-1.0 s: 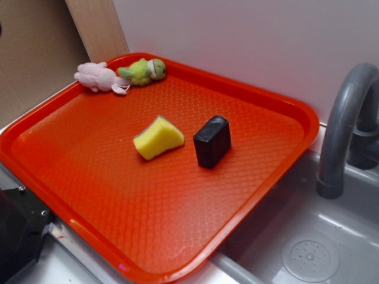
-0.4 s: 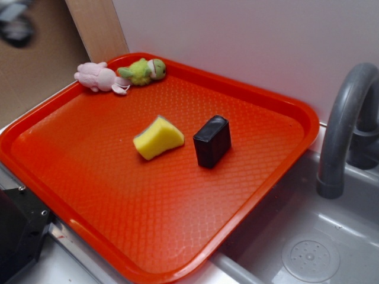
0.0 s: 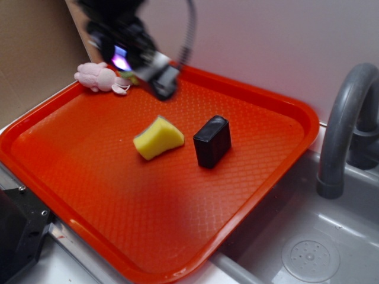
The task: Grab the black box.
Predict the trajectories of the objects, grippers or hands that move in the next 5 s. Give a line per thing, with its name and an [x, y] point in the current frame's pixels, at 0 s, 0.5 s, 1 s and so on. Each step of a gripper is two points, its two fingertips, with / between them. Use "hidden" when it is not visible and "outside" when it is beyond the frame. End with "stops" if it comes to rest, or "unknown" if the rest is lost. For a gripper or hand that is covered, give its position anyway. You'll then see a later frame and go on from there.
black box: [212, 141] [217, 142] [227, 145] [232, 146] [233, 147] [233, 147] [233, 147] [233, 147] [238, 147] [241, 136] [225, 112]
robot's right gripper: [129, 67]/[160, 87] [182, 117]/[219, 130] [216, 130]/[252, 141] [225, 128]/[244, 137] [204, 93]/[228, 106] [186, 68]/[218, 84] [193, 80]/[224, 96] [212, 124]/[243, 146] [227, 134]/[262, 157] [235, 129]/[267, 148] [219, 100]/[244, 124]

